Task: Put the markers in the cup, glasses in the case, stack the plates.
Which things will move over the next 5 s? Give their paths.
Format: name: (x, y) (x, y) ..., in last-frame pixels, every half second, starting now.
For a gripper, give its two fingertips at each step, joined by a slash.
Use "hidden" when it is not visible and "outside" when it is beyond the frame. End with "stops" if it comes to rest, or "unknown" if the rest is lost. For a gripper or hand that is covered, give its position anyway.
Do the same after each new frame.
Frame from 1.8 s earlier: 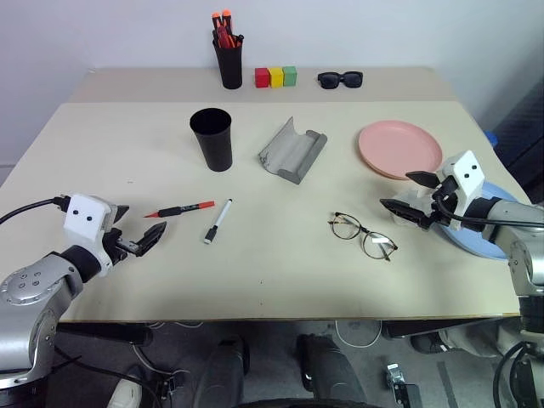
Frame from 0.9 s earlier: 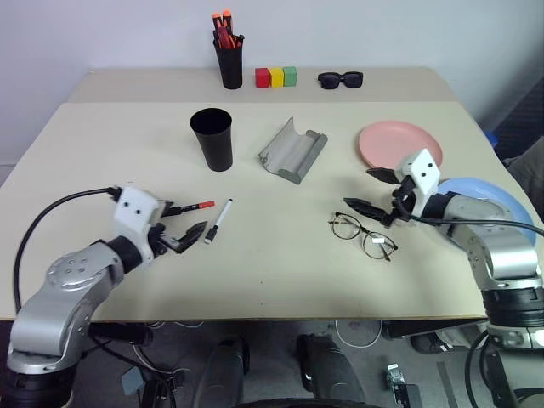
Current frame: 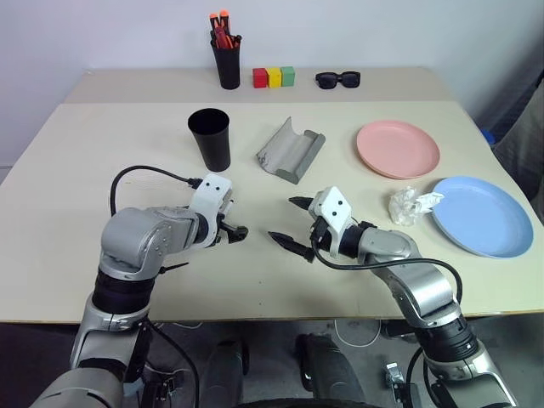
white marker with black cap: (218, 221) (220, 159) (207, 91) (201, 75) hidden (215, 140) (215, 140) (215, 140) (215, 140) hidden hidden
red and black marker: (179, 210) (179, 210) (179, 210) (179, 210) (179, 210) (179, 210) (179, 210) (180, 211) (209, 174) (227, 109) (220, 117)
left gripper: (225, 217)/(247, 229) (219, 161)/(232, 168) (204, 99)/(211, 100) (200, 82)/(206, 82) (196, 93)/(215, 92) (168, 82)/(199, 80) (180, 153)/(206, 170) (192, 195)/(205, 213) (219, 162)/(223, 170) (223, 86)/(232, 88) (204, 82)/(222, 81)
right gripper: (268, 231)/(288, 199) (267, 224)/(289, 191) (262, 204)/(288, 173) (257, 186)/(286, 158) (256, 184)/(286, 157) (255, 184)/(286, 157) (280, 221)/(299, 187) (293, 242)/(308, 205) (290, 221)/(311, 187) (281, 194)/(308, 164) (275, 181)/(304, 155)

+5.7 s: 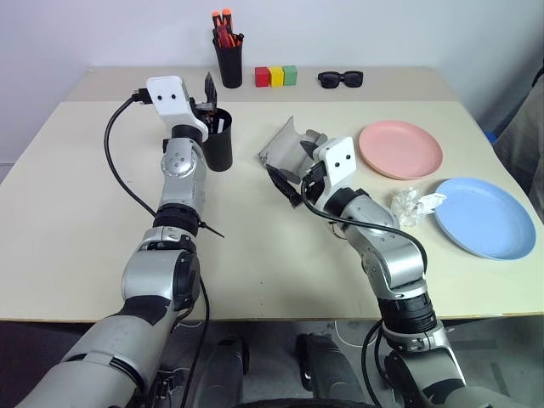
white marker with black cap: (217, 140) (218, 142) (218, 142) (218, 142) (223, 141) (229, 141) (221, 142) (221, 142) (218, 142) (227, 141) (222, 142)
red and black marker: (211, 129) (220, 131) (221, 132) (221, 133) (225, 132) (231, 131) (224, 133) (224, 133) (220, 133) (229, 132) (225, 133)
gray glasses case: (292, 153) (293, 153) (294, 152) (298, 153) (309, 155) (315, 155) (310, 155) (310, 155) (319, 159) (326, 160) (325, 160)
pink plate: (400, 150) (400, 150) (400, 150) (400, 150) (403, 151) (410, 153) (404, 151) (404, 151) (400, 150) (408, 153) (406, 151)
left gripper: (178, 77)/(209, 71) (216, 105)/(250, 103) (268, 139)/(297, 145) (303, 160)/(322, 167) (300, 165)/(306, 169) (287, 171)/(295, 177) (306, 166)/(332, 175) (312, 170)/(327, 176) (303, 164)/(307, 167) (303, 167)/(325, 182) (319, 169)/(341, 182)
right gripper: (265, 164)/(299, 141) (291, 184)/(323, 158) (324, 209)/(353, 178) (341, 224)/(369, 191) (334, 224)/(361, 191) (328, 224)/(353, 193) (330, 226)/(356, 195) (354, 217)/(388, 190) (354, 214)/(387, 188) (348, 217)/(380, 188) (349, 220)/(381, 196)

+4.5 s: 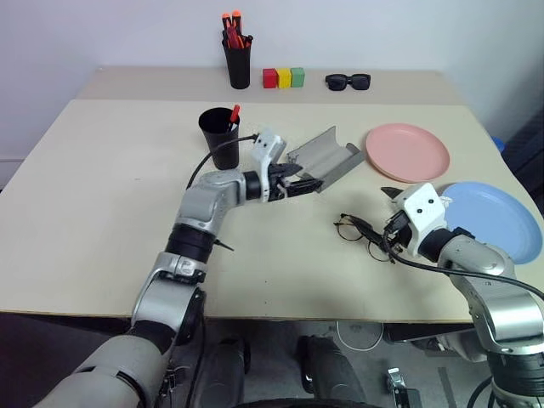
gray glasses case: (326, 160) (325, 160) (329, 165) (318, 166) (316, 167) (315, 167) (317, 171) (292, 193) (287, 202) stops
left gripper: (303, 167)/(325, 182) (319, 169)/(341, 182) (317, 184)/(321, 187) (275, 201)/(278, 205) (285, 179)/(294, 195) (302, 173)/(320, 192) (310, 184)/(314, 188) (275, 204)/(278, 208) (270, 209)/(274, 226) (262, 213)/(265, 235) (291, 240)/(297, 265)
right gripper: (348, 217)/(380, 188) (349, 220)/(381, 196) (352, 225)/(385, 199) (348, 225)/(378, 197) (342, 224)/(371, 196) (343, 226)/(372, 200) (346, 230)/(377, 206) (344, 227)/(375, 201) (343, 224)/(372, 196) (350, 236)/(378, 207) (349, 242)/(373, 220)

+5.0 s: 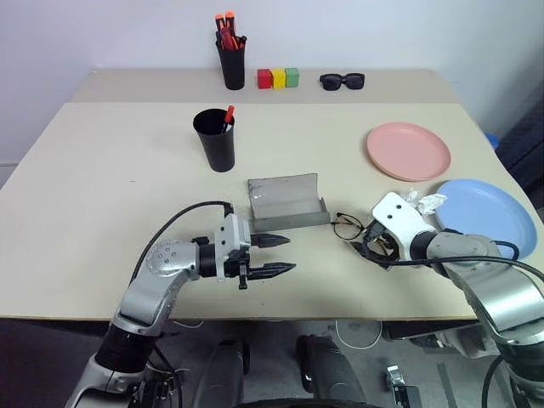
gray glasses case: (287, 202) (287, 202) (287, 202) (287, 203) (287, 206) (289, 207) (286, 207) (288, 216) (291, 224) (294, 232) (297, 239)
round thin-framed eyeglasses: (365, 236) (366, 233) (336, 211) (288, 192) (287, 211) (288, 218) (285, 218) (288, 226) hidden hidden hidden
left gripper: (291, 240)/(297, 265) (293, 241)/(300, 267) (270, 229)/(279, 251) (237, 213)/(250, 229) (236, 208)/(250, 224) (254, 187)/(258, 190) (284, 161)/(286, 165) (283, 179)/(286, 183) (285, 193)/(288, 196) (287, 207)/(290, 210) (295, 206)/(298, 209)
right gripper: (349, 242)/(373, 220) (362, 232)/(371, 225) (335, 208)/(341, 202) (290, 185)/(295, 180) (289, 207)/(295, 201) (300, 211)/(307, 180) (328, 241)/(338, 212) (335, 241)/(347, 214) (339, 232)/(352, 206) (343, 223)/(357, 198) (355, 199)/(373, 175)

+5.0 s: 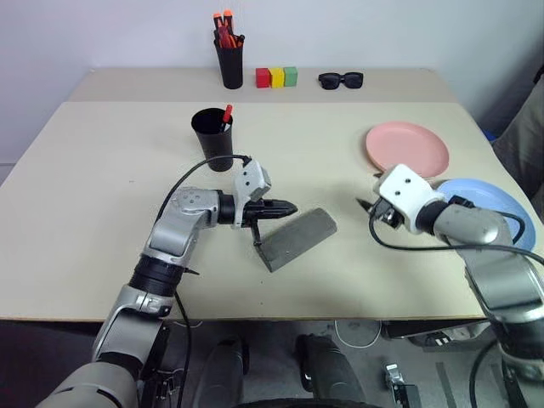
pink plate: (408, 150) (434, 157) (461, 163) (491, 193) (489, 217) stops
crumpled white tissue: hidden hidden hidden (413, 207) (413, 207) (410, 203) (408, 200) (405, 202) (405, 203) (412, 203) (481, 200)
left gripper: (295, 206)/(298, 209) (311, 214)/(313, 217) (327, 221)/(328, 225) (344, 229)/(346, 233) (339, 231)/(341, 235) (335, 229)/(337, 233) (331, 227)/(333, 232) (332, 229)/(334, 233) (332, 229)/(334, 233) (328, 230)/(330, 235) (322, 225)/(324, 228)
right gripper: (355, 199)/(373, 175) (389, 198)/(402, 180) (423, 196)/(431, 185) (456, 220)/(461, 213) (453, 247)/(471, 225) (438, 230)/(450, 216) (422, 213)/(429, 206) (484, 173)/(490, 167) (385, 212)/(416, 191) (400, 209)/(409, 202) (466, 190)/(486, 181)

